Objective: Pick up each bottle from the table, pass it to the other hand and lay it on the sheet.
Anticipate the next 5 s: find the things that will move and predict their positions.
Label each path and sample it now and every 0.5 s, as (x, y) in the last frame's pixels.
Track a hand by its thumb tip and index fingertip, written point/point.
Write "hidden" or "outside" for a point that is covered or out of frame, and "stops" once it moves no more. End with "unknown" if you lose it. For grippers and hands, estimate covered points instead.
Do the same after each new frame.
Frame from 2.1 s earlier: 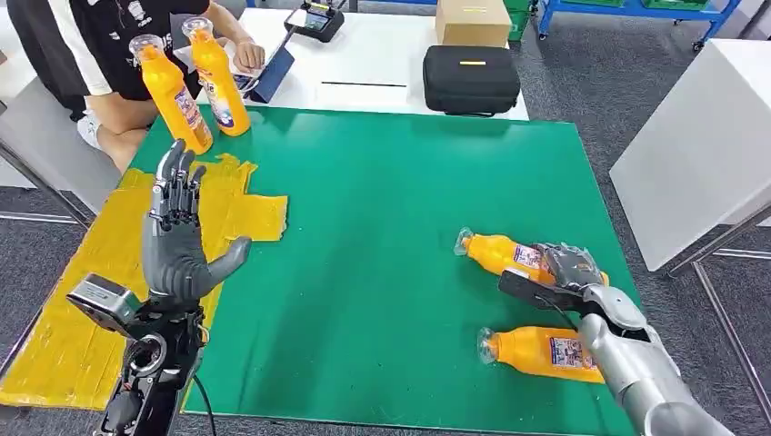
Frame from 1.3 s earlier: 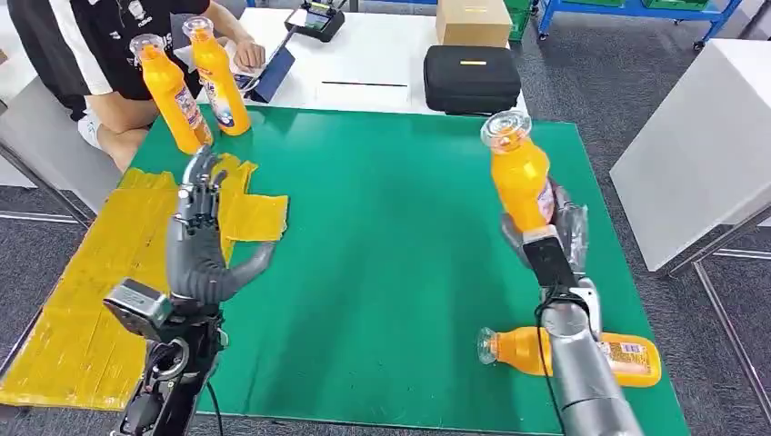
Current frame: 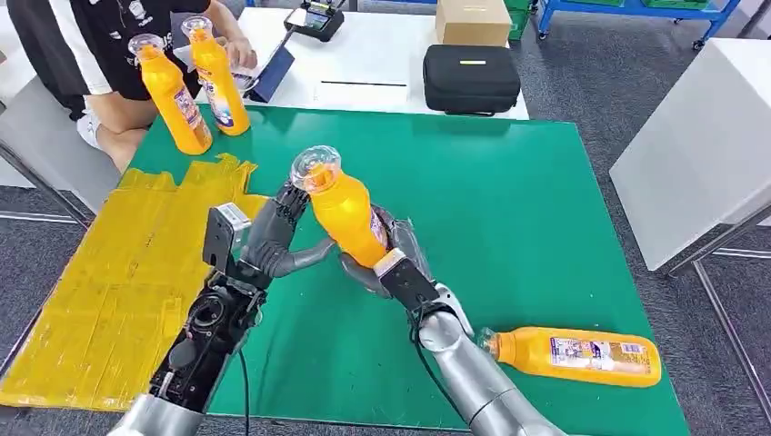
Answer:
orange juice bottle: (348, 217) (337, 215) (329, 216) (323, 217) (323, 220) (322, 221) (320, 221) (320, 222) (320, 226) (335, 217) (354, 205)
left robot hand: (333, 242)/(301, 178) (323, 241)/(295, 177) (317, 240)/(289, 175) (312, 239)/(285, 173) (314, 240)/(287, 177) (315, 241)/(289, 181) (313, 242)/(286, 184) (313, 243)/(286, 186) (314, 245)/(288, 189) (317, 236)/(292, 180) (320, 225)/(296, 168)
right robot hand: (343, 258)/(372, 207) (333, 257)/(363, 206) (325, 257)/(355, 207) (318, 257)/(348, 208) (317, 259)/(347, 210) (316, 262)/(346, 212) (313, 263)/(343, 214) (313, 265)/(342, 216) (314, 267)/(342, 218) (331, 256)/(357, 208) (351, 242)/(376, 196)

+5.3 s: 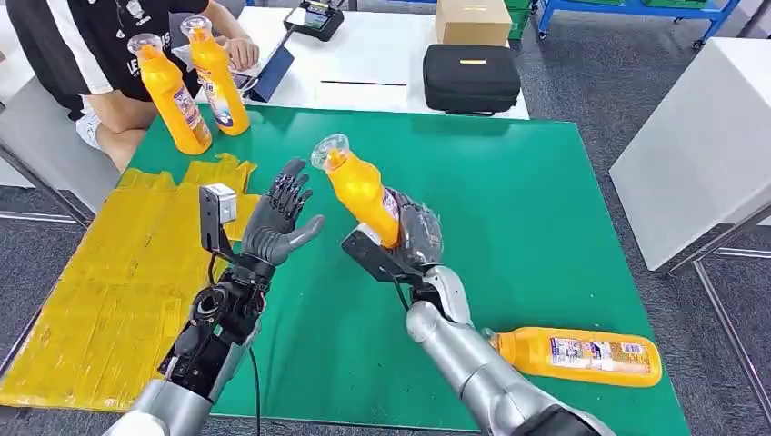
orange juice bottle: (365, 198) (345, 207) (317, 217) (308, 220) (307, 226) (316, 230) (307, 226) (236, 206) (208, 188) (225, 220) (239, 250)
left robot hand: (322, 218)/(299, 161) (327, 215)/(301, 158) (323, 216)/(304, 152) (319, 216)/(302, 151) (319, 222)/(317, 181) (334, 225)/(325, 190) (318, 210)/(306, 182) (265, 189)/(213, 172) (241, 191)/(187, 160) (261, 228)/(239, 188) (277, 261)/(281, 214)
right robot hand: (364, 234)/(387, 189) (344, 239)/(365, 195) (318, 254)/(336, 202) (311, 260)/(327, 206) (310, 266)/(326, 213) (320, 271)/(339, 218) (323, 275)/(371, 195) (346, 277)/(405, 189) (364, 272)/(431, 184) (367, 261)/(430, 174) (369, 254)/(428, 166)

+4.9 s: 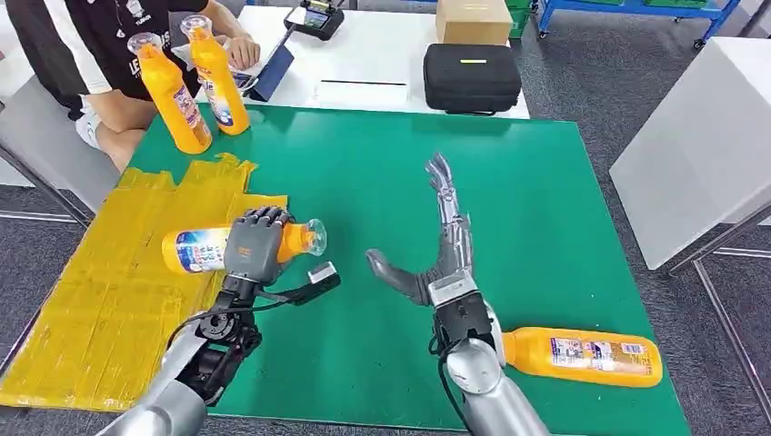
orange juice bottle: (239, 246) (235, 264) (235, 243) (233, 254) (231, 264) (230, 273) (132, 199) (67, 132) (122, 95) (137, 80) (140, 77)
left robot hand: (277, 257)/(281, 211) (275, 273)/(277, 226) (276, 267)/(269, 217) (283, 258)/(263, 194) (290, 249)/(258, 171) (296, 248)/(260, 153) (289, 249)/(254, 158) (284, 252)/(250, 164) (290, 259)/(258, 173) (293, 262)/(263, 176) (295, 263)/(265, 178)
right robot hand: (370, 253)/(429, 165) (364, 255)/(420, 170) (360, 254)/(417, 167) (364, 253)/(421, 168) (367, 252)/(425, 168) (370, 259)/(419, 173) (417, 308)/(437, 226) (467, 349)/(467, 270) (528, 360)/(541, 282) (563, 364)/(578, 290) (573, 367)/(587, 296)
human hand on the left: outside outside outside outside outside (199, 207)/(194, 218) (146, 166)/(146, 194) (108, 133)/(114, 170) (133, 132)/(142, 147) (155, 117)/(166, 129) (157, 116)/(168, 128)

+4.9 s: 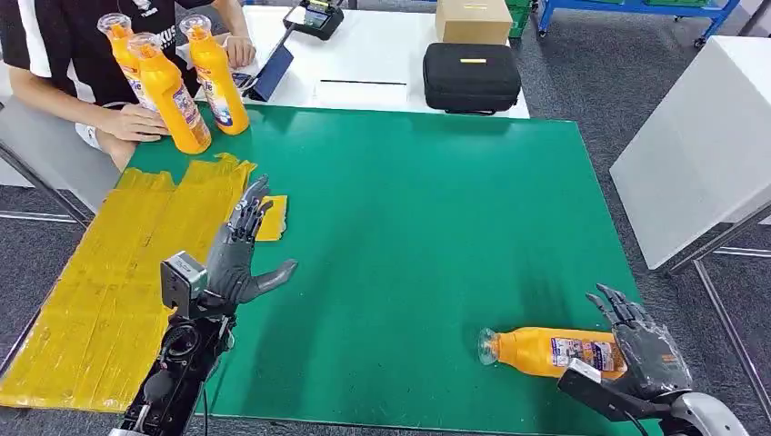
orange juice bottle: (575, 355) (572, 348) (573, 345) (571, 339) (562, 328) (546, 301) (525, 252) (500, 214) (435, 176) (416, 181) (361, 199)
left robot hand: (295, 263)/(265, 177) (296, 263)/(266, 179) (294, 263)/(264, 181) (293, 263)/(263, 183) (294, 263)/(264, 185) (299, 267)/(268, 189) (309, 272)/(280, 190) (323, 269)/(300, 183) (350, 254)/(336, 171) (349, 252)/(334, 173) (344, 249)/(323, 174)
right robot hand: (573, 367)/(588, 295) (573, 366)/(585, 300) (573, 365)/(583, 301) (575, 364)/(581, 304) (575, 358)/(578, 307) (557, 334)/(566, 282) (523, 290)/(550, 237) (484, 253)/(526, 209) (411, 220)/(459, 188) (395, 223)/(440, 190) (349, 249)/(387, 204)
human hand on the left: (157, 116)/(167, 128) (158, 116)/(169, 129) (155, 110)/(167, 126) (149, 106)/(159, 125) (140, 109)/(144, 126) stops

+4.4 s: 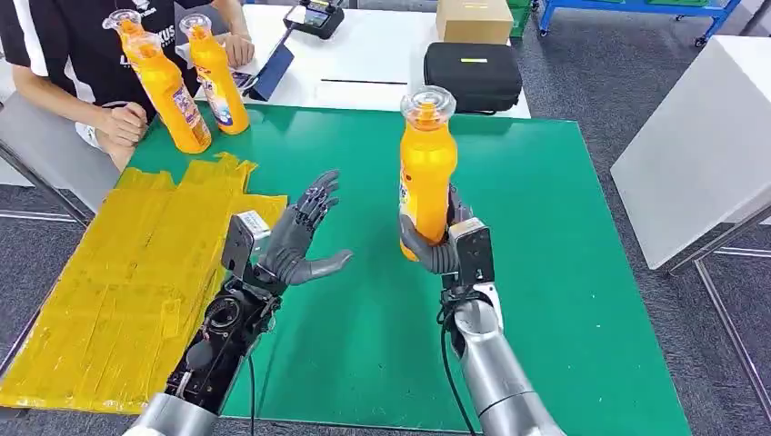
orange juice bottle: (426, 177) (372, 195) (318, 213) (309, 221) (305, 223) (299, 218) (293, 212) (261, 209) (247, 216) (252, 237) (250, 252)
left robot hand: (351, 253)/(336, 172) (345, 249)/(325, 174) (340, 246)/(314, 176) (336, 247)/(318, 174) (334, 246)/(324, 191) (328, 238)/(317, 189) (322, 228)/(306, 181) (293, 216)/(264, 179) (271, 229)/(248, 184) (270, 252)/(266, 203) (274, 267)/(275, 222)
right robot hand: (404, 218)/(451, 187) (358, 244)/(398, 201) (313, 270)/(345, 216) (306, 277)/(337, 223) (303, 277)/(333, 224) (301, 278)/(327, 217) (299, 279)/(319, 207) (308, 267)/(348, 182) (333, 259)/(384, 167) (346, 252)/(403, 156) (347, 251)/(402, 155)

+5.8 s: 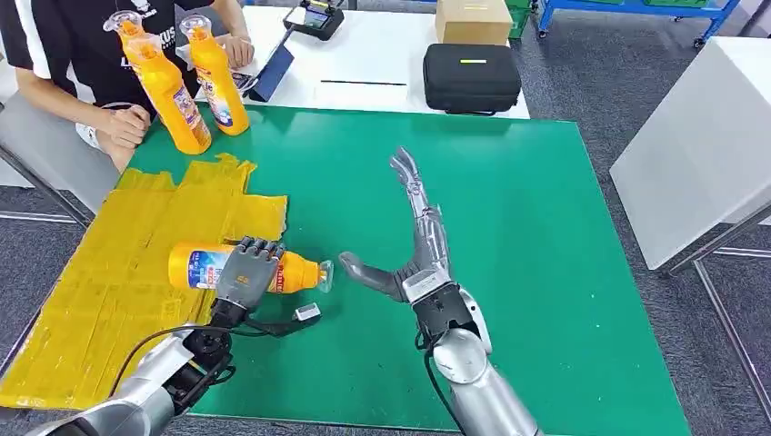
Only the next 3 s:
orange juice bottle: (246, 269) (219, 261) (203, 264) (201, 268) (211, 266) (222, 266) (220, 263)
left robot hand: (278, 290)/(282, 245) (262, 277)/(251, 226) (242, 271)/(224, 219) (234, 272)/(216, 221) (248, 272)/(229, 221) (264, 266)/(245, 214) (271, 254)/(248, 200)
right robot hand: (342, 255)/(393, 160) (340, 257)/(389, 162) (341, 256)/(390, 163) (342, 256)/(392, 163) (345, 254)/(396, 163) (352, 253)/(404, 166) (358, 254)/(411, 167)
human hand on the left: (148, 113)/(149, 126) (148, 115)/(149, 128) (150, 116)/(150, 130) (151, 116)/(151, 130) (152, 115)/(152, 129) (146, 114)/(146, 130) (130, 113)/(128, 133)

